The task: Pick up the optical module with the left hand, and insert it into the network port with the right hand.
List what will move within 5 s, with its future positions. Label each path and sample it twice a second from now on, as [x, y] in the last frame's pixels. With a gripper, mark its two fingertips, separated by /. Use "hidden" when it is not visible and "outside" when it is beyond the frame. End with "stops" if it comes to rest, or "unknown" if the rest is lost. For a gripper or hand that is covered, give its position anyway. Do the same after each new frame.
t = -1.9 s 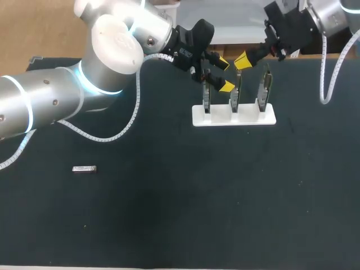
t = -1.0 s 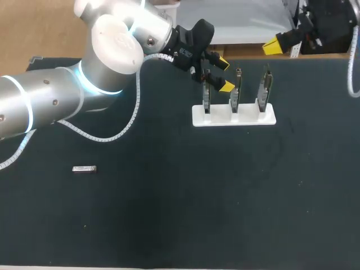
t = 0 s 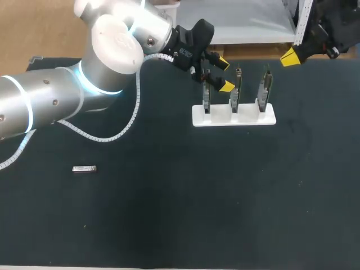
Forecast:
robot's left gripper: [227, 68]/[231, 88] [227, 68]/[231, 88] [226, 64]/[231, 85] [212, 50]/[218, 74] [163, 65]/[173, 92] [117, 93]/[133, 120] [96, 124]/[112, 151] [88, 132]/[101, 158] [95, 115]/[105, 142] [94, 112]/[105, 139] [95, 111]/[106, 139]
robot's right gripper: [282, 63]/[282, 63] [280, 66]/[280, 66] [282, 73]/[277, 61] [283, 76]/[276, 58] stops

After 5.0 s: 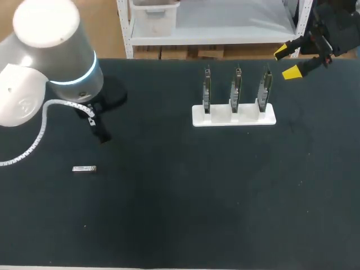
small silver optical module: [84, 169] [84, 169] [84, 169] [84, 169] [84, 169] [84, 169] [84, 169] [84, 169] [85, 168] [88, 162] [100, 143]
robot's left gripper: [95, 111]/[106, 139] [94, 115]/[101, 143] [70, 123]/[73, 151] [64, 138]/[63, 167] [67, 152]/[66, 181] [71, 154]/[68, 182] [75, 158]/[72, 185] [77, 158]/[74, 185] [77, 166]/[76, 176] [78, 165]/[78, 169] [89, 142]/[88, 146]

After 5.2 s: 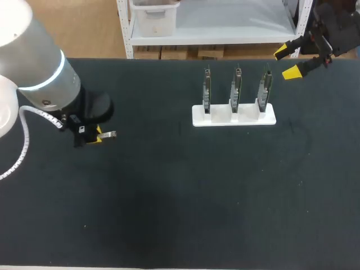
small silver optical module: [105, 136] [122, 120] [130, 116] [131, 115] [134, 106] [154, 85] [174, 64] [190, 57] [204, 55] [217, 51] [227, 47]
robot's left gripper: [96, 137]/[96, 141] [113, 120]/[113, 124] [121, 117]/[122, 121] [121, 117]/[122, 121] [125, 109]/[126, 113] [136, 84]/[136, 88] [166, 68]/[166, 71] [203, 59]/[202, 63] [207, 58]/[207, 62] [207, 58]/[207, 62] [215, 47]/[214, 50]

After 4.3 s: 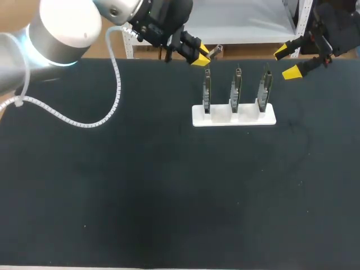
small silver optical module: [213, 53] [223, 48] [233, 44] [244, 39] [256, 42] [268, 44] [271, 46] [272, 47] [273, 49] [275, 53] [275, 53]
robot's left gripper: [207, 58]/[207, 62] [214, 52]/[213, 55] [224, 43]/[224, 46] [241, 48]/[241, 51] [257, 53]/[258, 56] [267, 53]/[268, 56] [269, 56]/[270, 59] [271, 56]/[272, 59] [272, 58]/[273, 61] [274, 62]/[274, 65] [274, 62]/[275, 65]

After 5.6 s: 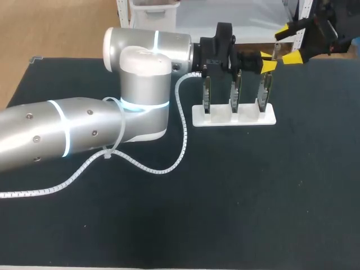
robot's left gripper: [274, 62]/[275, 65] [274, 62]/[275, 65] [274, 62]/[275, 65] [274, 62]/[275, 65] [274, 62]/[275, 65] [274, 63]/[275, 66] [273, 57]/[276, 72] [266, 55]/[272, 77] [261, 59]/[267, 82] [256, 65]/[264, 86] [256, 66]/[263, 87]
robot's right gripper: [284, 60]/[276, 39] [275, 61]/[267, 39] [276, 61]/[269, 40] [280, 63]/[272, 41] [277, 58]/[273, 45] [274, 52]/[272, 49] stops

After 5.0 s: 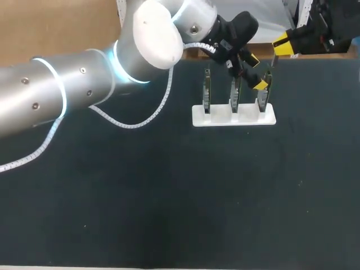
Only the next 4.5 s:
small silver optical module: [276, 56] [276, 57] [276, 58] [276, 60] [274, 60] [272, 62] stops
robot's right gripper: [275, 51]/[274, 48] [275, 52]/[274, 48] [275, 54]/[274, 50] [277, 57]/[275, 53] [275, 57]/[274, 54] [272, 59]/[270, 55] stops

